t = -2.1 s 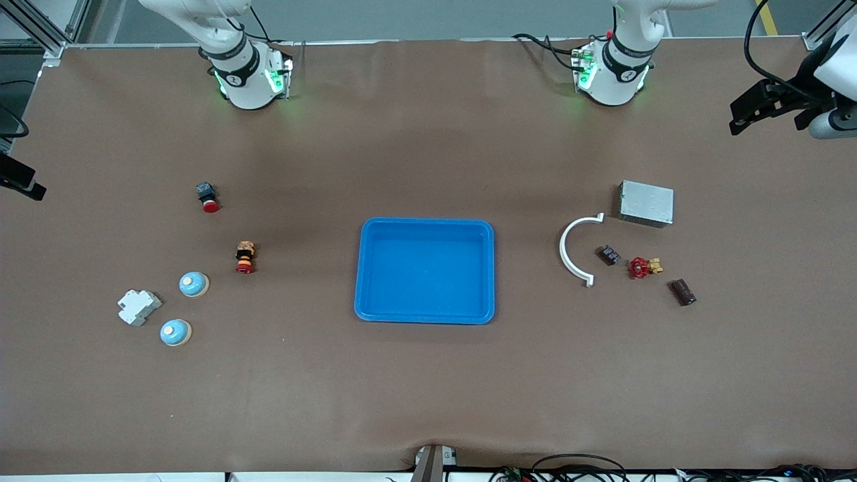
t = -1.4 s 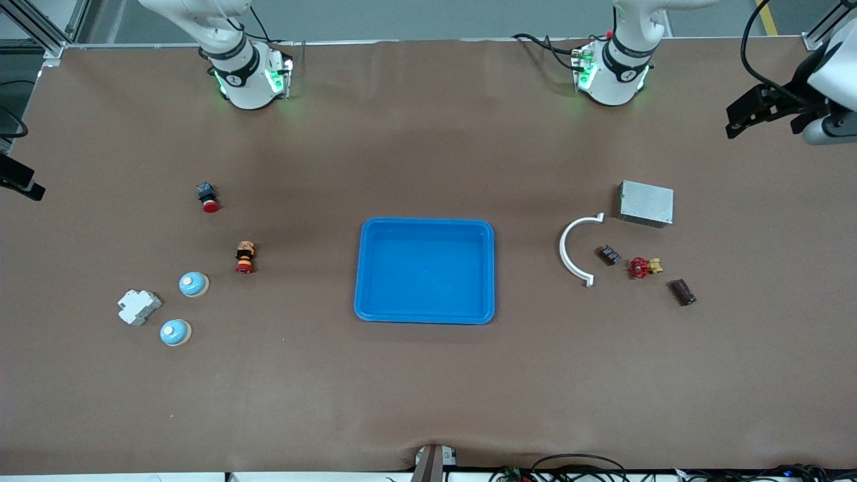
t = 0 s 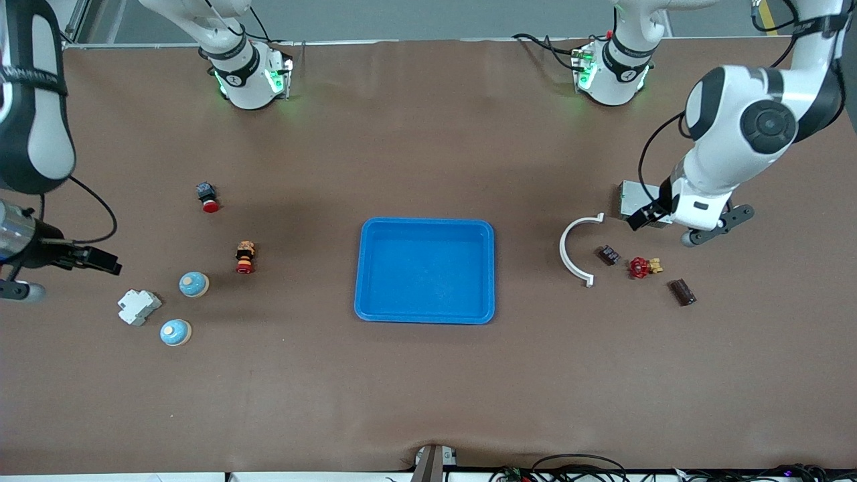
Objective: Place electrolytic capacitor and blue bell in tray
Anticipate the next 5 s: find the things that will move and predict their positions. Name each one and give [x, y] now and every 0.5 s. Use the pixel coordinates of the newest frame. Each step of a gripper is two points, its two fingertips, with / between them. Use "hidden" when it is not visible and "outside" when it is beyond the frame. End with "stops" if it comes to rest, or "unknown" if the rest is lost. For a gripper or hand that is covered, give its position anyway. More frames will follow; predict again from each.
blue bell: [175, 332] [175, 332] [175, 332] [175, 332] [175, 332] [175, 332] [175, 332] [175, 329] [214, 310] [275, 285] [350, 262]
small black electrolytic capacitor: [609, 254] [609, 254] [609, 254] [609, 254] [612, 254] [579, 253] [511, 249] [474, 250] stops
robot's left gripper: [635, 226]/[670, 207] [616, 255]/[643, 236] [609, 265]/[629, 250] [611, 262]/[620, 255] [616, 267]/[625, 260] [588, 262]/[598, 255] [509, 259]/[518, 250] [475, 256]/[483, 247] [468, 261]/[482, 244] [496, 277]/[520, 249] [585, 286]/[612, 257]
robot's right gripper: [75, 267]/[118, 272] [114, 304]/[152, 308] [142, 316]/[177, 320] [152, 324]/[187, 328] [153, 329]/[188, 333] [152, 329]/[186, 334] [156, 332]/[187, 335] [158, 334]/[182, 336] [184, 315]/[208, 322] [265, 276]/[288, 289] [341, 253]/[361, 267]

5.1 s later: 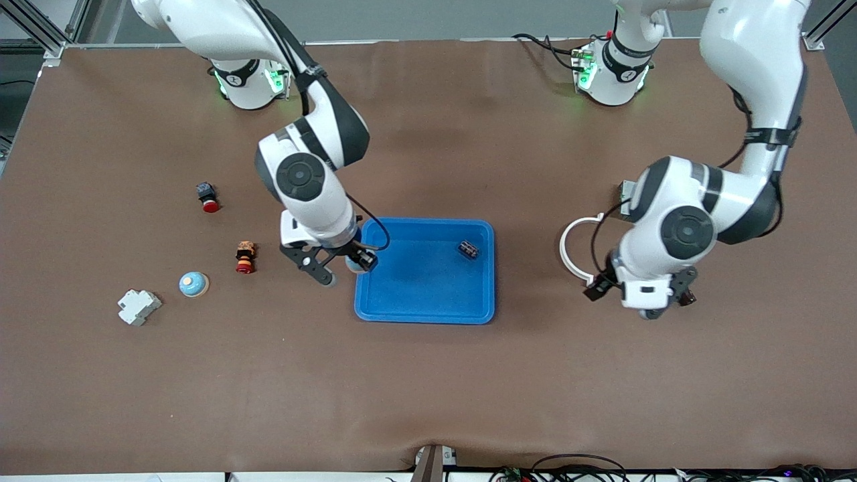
blue bell: [359, 260] [384, 248] [392, 247] [400, 247] stops
dark brown electrolytic capacitor: [683, 292] hidden hidden hidden [680, 290] [671, 286] [656, 282] [584, 279] [513, 275] [482, 281] [466, 287]
robot's left gripper: [594, 287]/[621, 259] [644, 284]/[673, 257] [656, 287]/[685, 264] [671, 300]/[697, 283] [678, 297]/[694, 287] [680, 294]/[691, 288] [655, 284]/[666, 278] [589, 276]/[599, 269] [508, 277]/[516, 269] [476, 288]/[483, 279] [465, 292]/[471, 284]
robot's right gripper: [347, 251]/[366, 265] [371, 238]/[389, 252] [388, 233]/[405, 247] [394, 234]/[410, 249] [394, 237]/[410, 251] [395, 238]/[411, 252] [396, 240]/[412, 254] [392, 237]/[417, 259] [350, 255]/[381, 273] [221, 279]/[259, 286] [152, 286]/[190, 288]

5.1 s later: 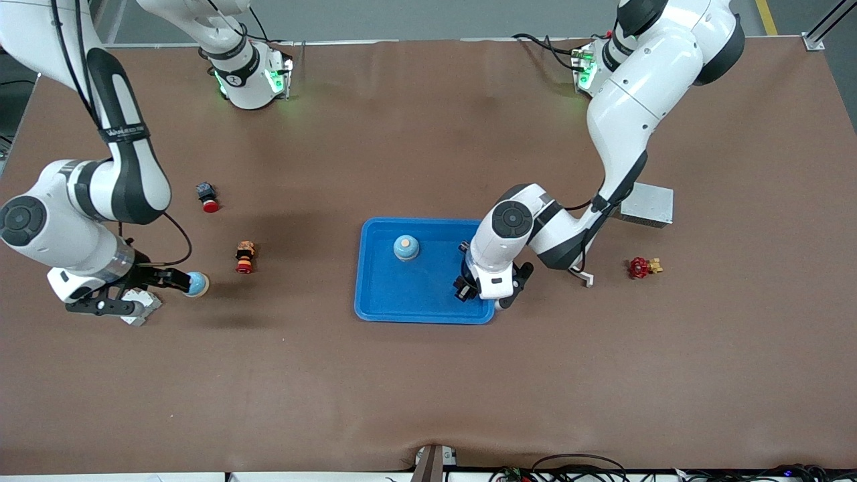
blue bell: [194, 284] [194, 284] [194, 284] [194, 284] [194, 284] [200, 284] [228, 284] [284, 281] [353, 278] [383, 280] [394, 282]
robot's left gripper: [466, 293]/[472, 284] [464, 310]/[482, 287] [506, 313]/[534, 286] [588, 278]/[627, 251] [678, 240]/[730, 223] [714, 217]/[773, 204] [764, 186]/[827, 181] [761, 158]/[825, 153] [760, 158]/[823, 154] [759, 159]/[822, 154] [753, 161]/[815, 156]
robot's right gripper: [147, 287]/[186, 288] [156, 282]/[192, 284] [163, 279]/[197, 281] [173, 279]/[207, 282] [175, 280]/[207, 283] [181, 284]/[203, 286] [201, 279]/[224, 284] [275, 274]/[297, 284] [349, 265]/[369, 278] [377, 270]/[395, 285] [388, 271]/[405, 286]

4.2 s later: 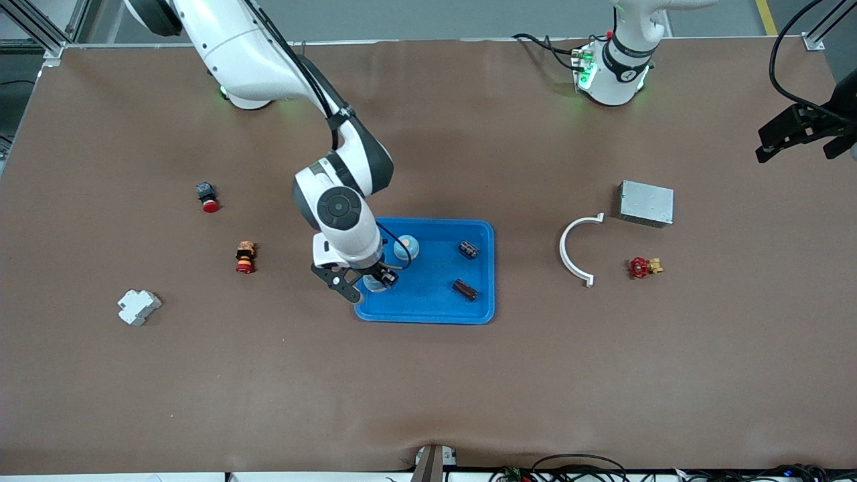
blue bell: [378, 278] [388, 281] [398, 283] stops
robot's left gripper: [760, 159]/[823, 154] [757, 160]/[820, 155] [749, 161]/[811, 157] [748, 161]/[810, 157] [747, 161]/[809, 157] [747, 161]/[809, 157] [743, 161]/[804, 158] [740, 161]/[802, 158] [733, 157]/[795, 155] [724, 144]/[786, 144] [716, 144]/[779, 144]
robot's right gripper: [367, 268]/[385, 282] [381, 270]/[399, 285] [391, 272]/[408, 287] [395, 273]/[412, 288] [391, 270]/[416, 293] [359, 280]/[388, 301] [280, 306]/[318, 320] [144, 300]/[191, 304] [57, 271]/[110, 270] [43, 224]/[97, 225] [39, 191]/[92, 193]

